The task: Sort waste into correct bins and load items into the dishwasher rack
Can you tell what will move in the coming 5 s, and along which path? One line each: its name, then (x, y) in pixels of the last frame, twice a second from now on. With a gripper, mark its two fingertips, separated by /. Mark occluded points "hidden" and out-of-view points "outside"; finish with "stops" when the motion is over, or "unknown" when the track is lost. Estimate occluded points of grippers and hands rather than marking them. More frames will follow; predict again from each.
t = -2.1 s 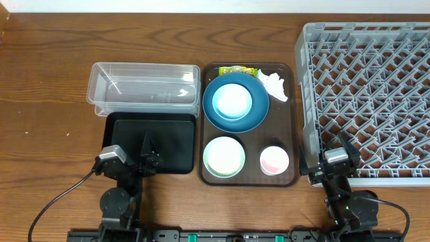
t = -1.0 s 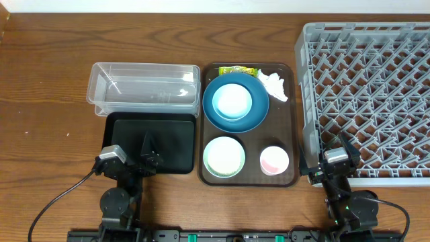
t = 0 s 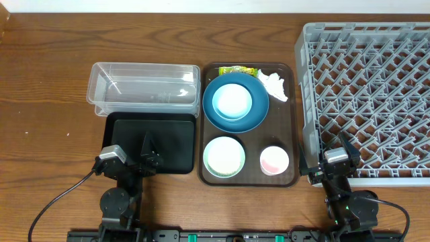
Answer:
robot's left gripper: (118, 141)/(148, 134) (118, 141)/(148, 134) (124, 140)/(155, 135) (118, 134)/(153, 129) (149, 119)/(176, 115) (186, 136)/(203, 135) (215, 143)/(224, 144) (222, 146)/(232, 147) (233, 154)/(243, 157) (236, 156)/(246, 159) (235, 160)/(245, 163)

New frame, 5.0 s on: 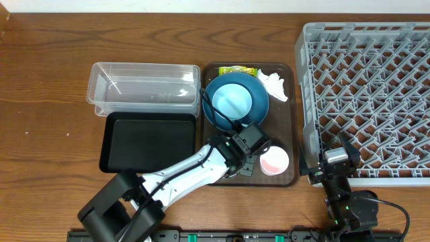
light green bowl: (224, 157) (224, 156) (223, 155) (221, 154) (218, 152) hidden (155, 142) (158, 135) (167, 131) (169, 126) (166, 122)
white rice: hidden hidden hidden hidden hidden hidden (153, 144) (155, 140) (161, 139) (159, 144) (153, 147)
robot's left gripper: (235, 160)/(245, 163) (239, 158)/(247, 160) (241, 159)/(244, 160) (242, 158)/(242, 158) (237, 155)/(238, 155) (193, 141)/(194, 140) (168, 132)/(168, 131) (162, 126)/(162, 126) (170, 123)/(170, 123) (162, 117)/(162, 117) (162, 114)/(162, 114)

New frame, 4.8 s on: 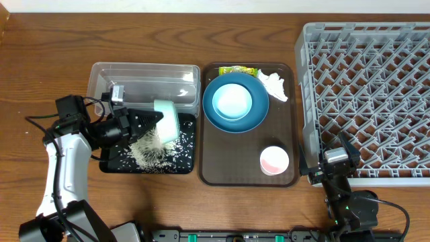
light green bowl: (167, 122) (164, 121) (162, 121) (161, 120) (161, 120) (188, 137) (205, 149) (214, 151) (217, 151) stops
robot's left gripper: (162, 115)/(162, 115) (156, 112)/(156, 112) (156, 114)/(156, 114) (155, 115)/(155, 115) (152, 112)/(152, 112) (185, 128)/(186, 127) (219, 152)/(220, 152) (229, 153)/(230, 153) (227, 151)/(236, 153) (226, 135)/(242, 138) (200, 112)/(216, 112)

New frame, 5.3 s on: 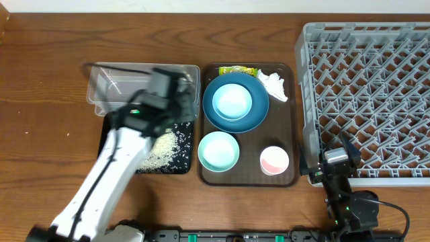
robot's left gripper: (169, 106)/(186, 103) (139, 117)/(163, 109) (136, 117)/(165, 108) stops
robot's right gripper: (300, 143)/(338, 133) (300, 141)/(338, 129) (303, 109)/(344, 94) (279, 104)/(287, 98) (263, 120)/(267, 119) (232, 130)/(238, 127) (202, 153)/(209, 145) (192, 167)/(214, 140) (204, 167)/(216, 152) (203, 170)/(210, 157) (203, 168)/(207, 159)

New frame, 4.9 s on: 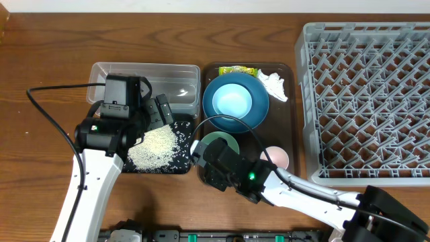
light green bowl: (218, 151) (218, 151) (219, 151) (218, 149) (216, 146) (230, 106) (325, 55) (353, 35) (343, 47) (340, 50) (351, 49)
robot's right gripper: (203, 169)/(208, 159) (207, 171)/(212, 160) (209, 171)/(213, 160) (209, 167)/(210, 164) (206, 164)/(206, 164) (217, 123)/(217, 123) (313, 61)/(313, 61) (343, 40)/(343, 40) (336, 47)/(336, 47) (333, 50)/(333, 50) (333, 57)/(334, 57)

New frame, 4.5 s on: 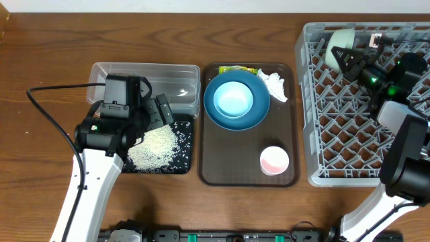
light green bowl: (340, 50) (351, 49) (361, 49) (362, 61) (359, 68) (359, 69) (359, 69) (359, 69) (359, 69) hidden (359, 69)
robot's right gripper: (333, 50)/(333, 50) (333, 57)/(334, 57) (351, 61)/(352, 64) (350, 66)/(351, 72) (358, 77)/(363, 90) (375, 68)/(380, 71) (361, 63)/(369, 65) (357, 68)/(367, 70) (340, 49)/(354, 48) (269, 65)/(283, 59) (254, 75)/(267, 69)

